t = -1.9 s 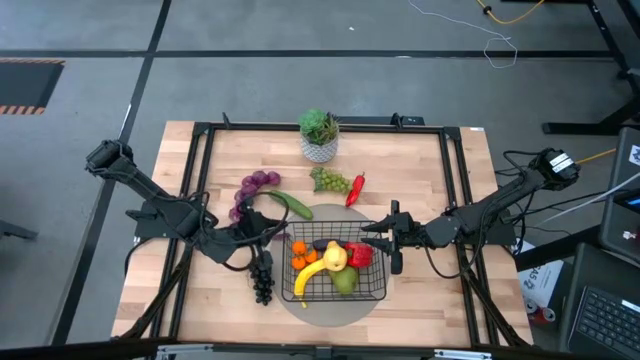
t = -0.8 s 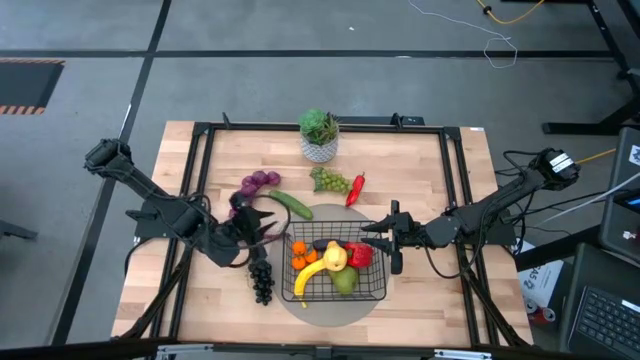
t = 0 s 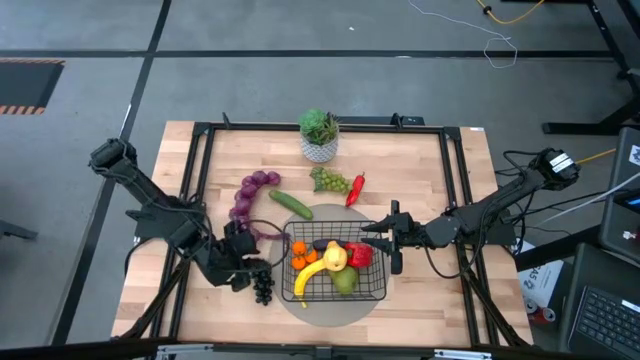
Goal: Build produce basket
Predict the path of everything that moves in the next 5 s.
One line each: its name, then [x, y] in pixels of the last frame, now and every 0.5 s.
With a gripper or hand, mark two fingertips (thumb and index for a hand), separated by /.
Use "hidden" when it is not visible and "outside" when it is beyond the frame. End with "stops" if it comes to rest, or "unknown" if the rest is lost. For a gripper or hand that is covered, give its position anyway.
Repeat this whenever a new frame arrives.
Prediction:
black grape bunch: [262, 278] [262, 278] [264, 279] [268, 280] [265, 270] [261, 260] [276, 247] [303, 233] [305, 242] [308, 251] [310, 260]
robot's left gripper: [261, 254]/[262, 261] [259, 275]/[259, 282] [261, 278]/[262, 284] [264, 280]/[264, 284] [261, 281]/[261, 281] [255, 265]/[255, 265] [279, 241]/[279, 241] [299, 231]/[300, 234] [299, 235]/[300, 239] stops

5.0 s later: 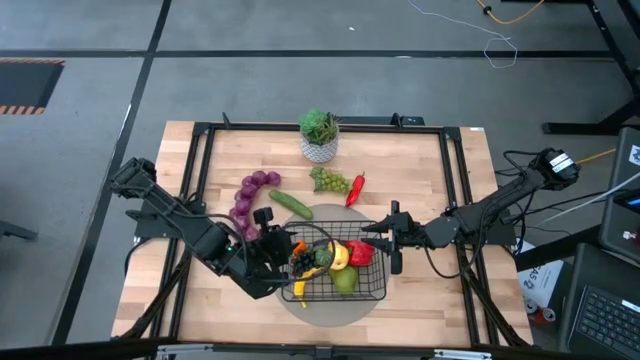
red chili pepper: [355, 190] [355, 190] [355, 190] [355, 190] [355, 190] [355, 190] [356, 188] [358, 186] [360, 184] [358, 204] [356, 230]
robot's left gripper: [298, 234]/[300, 242] [299, 225]/[302, 233] [300, 221]/[304, 229] stops
robot's right gripper: [361, 239]/[362, 230] [361, 239]/[362, 230] [360, 220]/[363, 211] [365, 158]/[372, 152] [370, 163]/[377, 160] [360, 173]/[366, 171] [363, 176]/[366, 175] [356, 173]/[356, 173] [348, 163]/[348, 163] [345, 174]/[345, 174] [350, 220]/[350, 220]

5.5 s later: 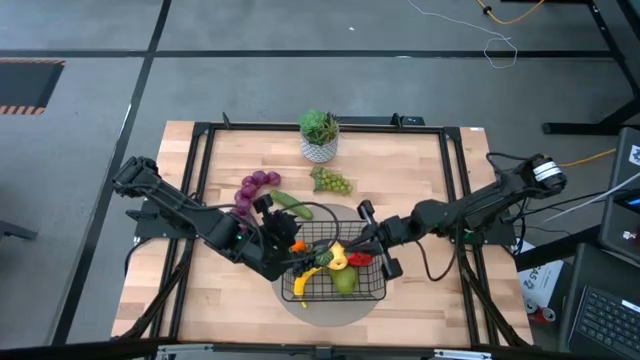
red chili pepper: [353, 255] [352, 258] [340, 270] [325, 284] stops
human hand: outside outside outside outside outside [514, 95]/[518, 102] [404, 77]/[411, 84] [278, 45]/[286, 52] [153, 13]/[160, 21] outside outside
robot's left gripper: [299, 217]/[302, 225] [296, 218]/[300, 225] [296, 221]/[299, 228] [296, 221]/[299, 228] [295, 222]/[298, 229] [288, 216]/[291, 223] [256, 189]/[262, 194] [256, 188]/[262, 193] [256, 189]/[262, 194] [256, 190]/[261, 195] [250, 175]/[256, 181]
robot's right gripper: [344, 249]/[344, 249] [344, 249]/[344, 249] [344, 251]/[343, 248] [344, 251]/[343, 248] [343, 252]/[342, 249] [343, 252]/[342, 249] [343, 253]/[342, 249] [343, 253]/[342, 249] [338, 234]/[337, 228] [332, 160]/[340, 148] [336, 164]/[342, 155]

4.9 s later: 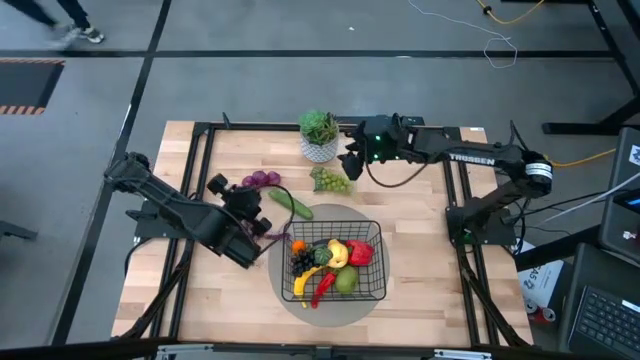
green grape bunch: [329, 181] [329, 181] [329, 180] [329, 179] [328, 186] [319, 202] [317, 227] [320, 253] [324, 249] [324, 236] [324, 221]
robot's left gripper: [253, 182]/[259, 188] [235, 158]/[241, 164] [232, 155]/[237, 162] [229, 166]/[234, 172] [246, 180]/[252, 186] [247, 186]/[252, 191] [253, 192]/[258, 197] [275, 209]/[275, 218] [265, 201]/[264, 209] [272, 209]/[271, 217] [271, 215]/[270, 222]
robot's right gripper: [338, 159]/[345, 150] [333, 181]/[339, 172] [334, 186]/[340, 178] [337, 186]/[340, 182] [337, 182]/[337, 182] [332, 184]/[332, 184] [327, 222]/[327, 221] [335, 247]/[334, 247] [337, 239]/[337, 238] [338, 234]/[338, 234] [339, 227]/[339, 227]

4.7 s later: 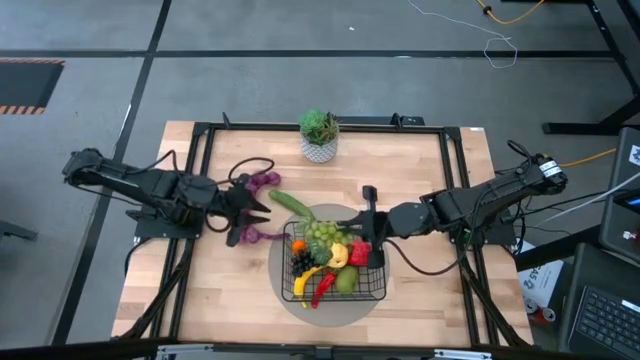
green grape bunch: [324, 232] [324, 214] [327, 208] [328, 223] [332, 233] [342, 234] [350, 235] stops
robot's left gripper: [271, 212]/[271, 219] [271, 215]/[270, 222] [270, 215]/[270, 222] [270, 215]/[270, 222] [270, 215]/[270, 222] [270, 215]/[270, 222] [270, 215]/[270, 222] [272, 214]/[271, 222] [278, 217]/[278, 224] [283, 197]/[285, 204] [280, 189]/[283, 195]
robot's right gripper: [339, 229]/[339, 229] [338, 214]/[338, 213] [343, 211]/[344, 211] [343, 229]/[343, 227] [344, 237]/[344, 228] [346, 256]/[343, 239] [346, 256]/[343, 239] [346, 256]/[343, 239] [341, 245]/[339, 229] [338, 238]/[338, 221] [334, 224]/[336, 208]

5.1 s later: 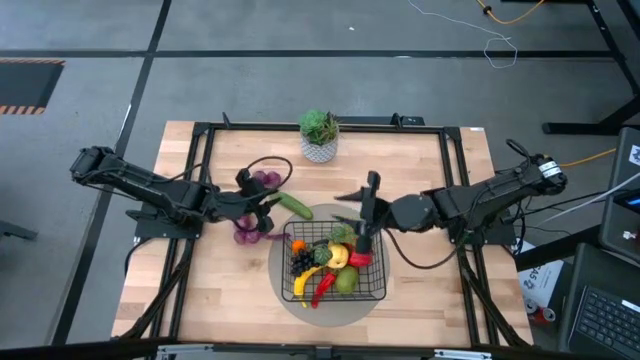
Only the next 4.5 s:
green cucumber: [291, 204] [291, 204] [291, 204] [291, 204] [291, 204] [292, 204] [294, 205] [295, 204] [296, 199] [297, 187]
robot's left gripper: [280, 192]/[283, 198] [272, 189]/[275, 195] [266, 188]/[269, 194] [265, 187]/[268, 193] [249, 183]/[252, 189] stops
robot's right gripper: [332, 215]/[335, 199] [320, 178]/[325, 165] [310, 171]/[315, 161] [288, 181]/[293, 172] [283, 196]/[286, 187] [286, 200]/[289, 191] [288, 206]/[290, 197] [291, 209]/[293, 200] [291, 203]/[293, 198] [288, 185]/[290, 180]

